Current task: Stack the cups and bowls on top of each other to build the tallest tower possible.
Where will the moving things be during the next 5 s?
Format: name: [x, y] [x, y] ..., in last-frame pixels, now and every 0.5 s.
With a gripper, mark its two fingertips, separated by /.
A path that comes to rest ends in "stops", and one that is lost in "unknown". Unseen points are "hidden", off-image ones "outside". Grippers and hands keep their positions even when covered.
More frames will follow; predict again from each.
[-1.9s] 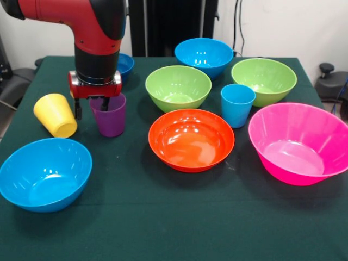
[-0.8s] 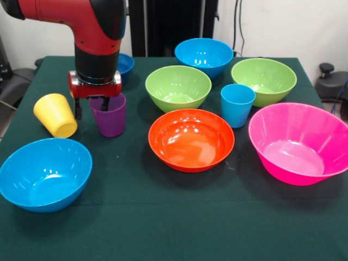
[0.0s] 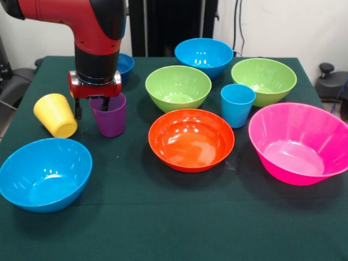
purple cup: [109, 114] [109, 114] [109, 114] [109, 114] [108, 114] [107, 112] [107, 112] [108, 112] [109, 111] [107, 99] [107, 95]
gripper: [103, 118]/[85, 120] [103, 118]/[85, 120] [103, 118]/[85, 120] [103, 118]/[85, 120] [103, 118]/[85, 120] [94, 119]/[94, 119] [94, 119]/[94, 119] [95, 120]/[95, 120] [95, 116]/[95, 116] [93, 104]/[93, 104] [93, 101]/[93, 101]

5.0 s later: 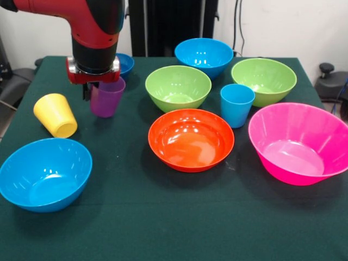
purple cup: [107, 95] [106, 92] [104, 88] [103, 89] [107, 91] [105, 92] [101, 91] [102, 83] [99, 77] [96, 74] [93, 73]
gripper: [93, 101]/[93, 101] [92, 98]/[92, 98] [89, 94]/[89, 94] [88, 95]/[88, 95] [92, 97]/[92, 97] [90, 99]/[90, 99] [86, 97]/[86, 97] [86, 87]/[86, 87] [82, 79]/[82, 79] [79, 76]/[79, 76] [74, 76]/[74, 76]

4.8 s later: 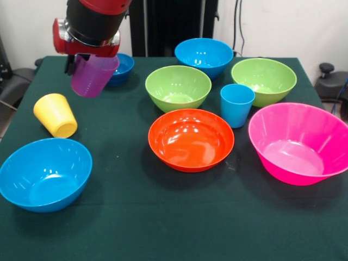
purple cup: [94, 73] [92, 73] [89, 73] [85, 70] [81, 68] [78, 67] [78, 68] [83, 69] [83, 71] stops
gripper: [76, 76]/[76, 76] [72, 77]/[72, 77] [71, 76]/[71, 76] [68, 73]/[68, 73] [63, 70]/[63, 70] [59, 70]/[59, 70] [59, 70]/[59, 70] [65, 72]/[65, 72] [65, 75]/[65, 75] [68, 75]/[68, 75] [68, 75]/[68, 75]

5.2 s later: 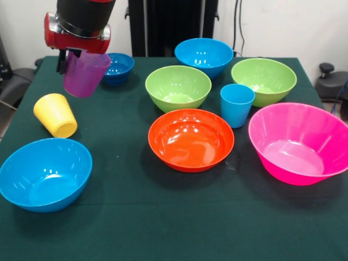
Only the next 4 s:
purple cup: [86, 71] [86, 71] [87, 72] [87, 72] [88, 72] [94, 69] [94, 63] [84, 56] [78, 53]
gripper: [68, 75]/[68, 75] [68, 75]/[68, 75] [69, 76]/[69, 76] [69, 76]/[69, 76] [70, 76]/[70, 76] [78, 74]/[78, 74] [77, 63]/[77, 63] [67, 57]/[67, 57] [61, 54]/[61, 54]

